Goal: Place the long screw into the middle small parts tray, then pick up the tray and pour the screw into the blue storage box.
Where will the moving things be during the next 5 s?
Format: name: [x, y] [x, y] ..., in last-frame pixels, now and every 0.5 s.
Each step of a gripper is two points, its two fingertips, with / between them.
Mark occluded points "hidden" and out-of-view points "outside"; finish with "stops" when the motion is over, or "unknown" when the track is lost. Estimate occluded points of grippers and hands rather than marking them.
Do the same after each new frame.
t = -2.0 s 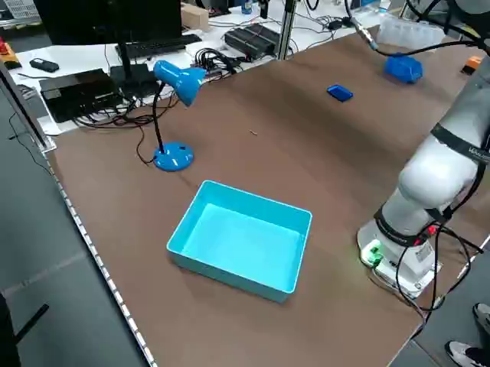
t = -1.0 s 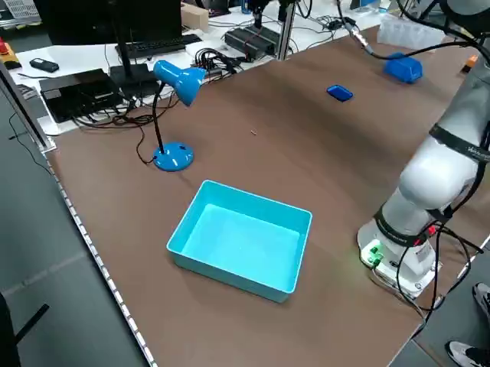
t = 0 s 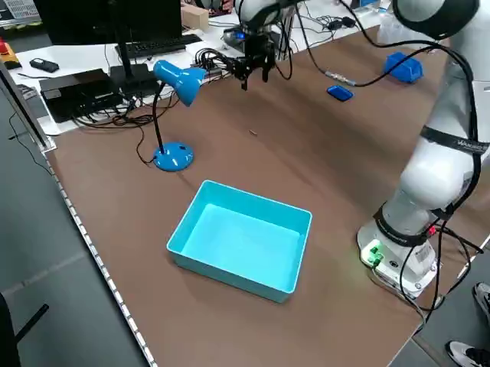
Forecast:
long screw: [253, 132] [253, 132] [253, 132] [253, 132] [253, 132] [253, 132] [253, 128] [252, 119] [252, 109] [288, 89] [323, 70]
left gripper: [244, 89]/[265, 82] [240, 112]/[257, 103] [244, 121]/[260, 112] [246, 129]/[260, 121] [247, 132]/[258, 126] [248, 134]/[257, 129] [249, 131]/[255, 127] [250, 121]/[254, 118] [250, 110]/[253, 109] [286, 90]/[289, 89] [322, 70]/[325, 69]

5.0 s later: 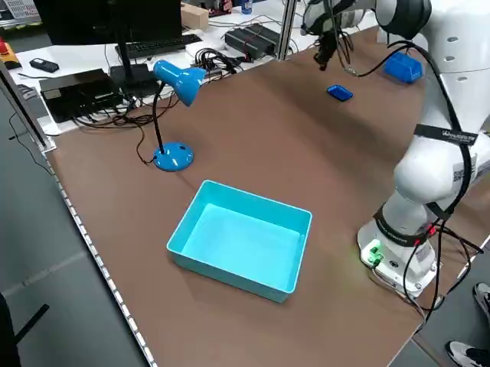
long screw: [323, 70] [330, 78] [336, 86] [338, 92] stops
left gripper: [322, 70]/[325, 69] [329, 78]/[332, 77] [334, 85]/[338, 84] [334, 87]/[339, 85] [315, 69]/[324, 64] [297, 50]/[310, 43] [281, 35]/[297, 26] [275, 33]/[294, 25] [269, 31]/[291, 24] [265, 29]/[288, 22] [261, 27]/[285, 20]
right gripper: outside outside outside outside outside outside [381, 32]/[386, 35] [367, 55]/[371, 58] [353, 79]/[357, 82] [346, 88]/[350, 92] [345, 88]/[349, 92]

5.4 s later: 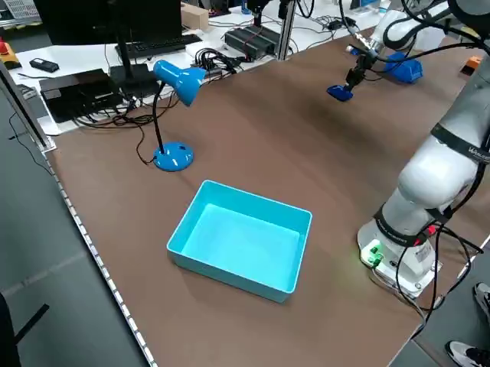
small blue parts tray: [340, 93] [340, 93] [340, 93] [339, 93] [338, 92] [337, 87] [349, 74] [369, 57] [389, 43] [408, 44] [413, 47]
right gripper: [345, 89]/[348, 92] [345, 89]/[348, 91] [345, 89]/[347, 91] [344, 88]/[347, 91] [344, 87]/[346, 89] [343, 83]/[345, 85] [355, 70]/[357, 72] [375, 53]/[377, 54] [394, 38]/[396, 40] [411, 39]/[413, 41] [414, 42]/[417, 43]

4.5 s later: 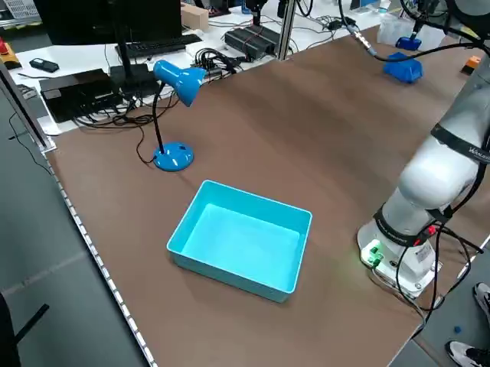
small blue parts tray: [408, 44] [413, 47] [416, 47] [414, 43] [412, 39] [413, 39] [415, 41] [412, 41] [409, 41] [407, 41] [376, 54]
right gripper: [411, 39]/[413, 41] [414, 42]/[417, 43] [416, 41]/[418, 43] [414, 36]/[416, 38] [412, 31]/[415, 32] [413, 31]/[415, 33] [414, 33]/[416, 34] [412, 33]/[415, 34] [411, 33]/[413, 34] [409, 33]/[411, 34] [379, 49]/[382, 50]

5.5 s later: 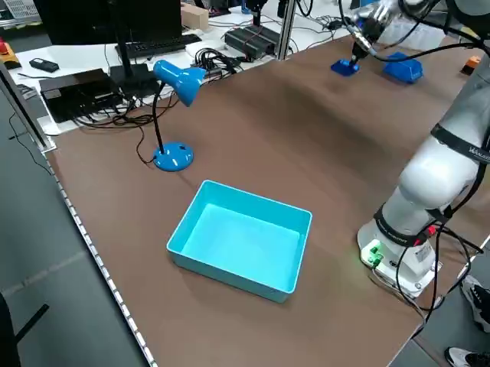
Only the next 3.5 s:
small blue parts tray: [345, 67] [340, 80] [335, 92] [330, 105] stops
right gripper: [350, 64]/[353, 66] [345, 75]/[348, 77] [339, 85]/[344, 88] [334, 96]/[339, 99] [352, 60]/[358, 60] outside outside outside

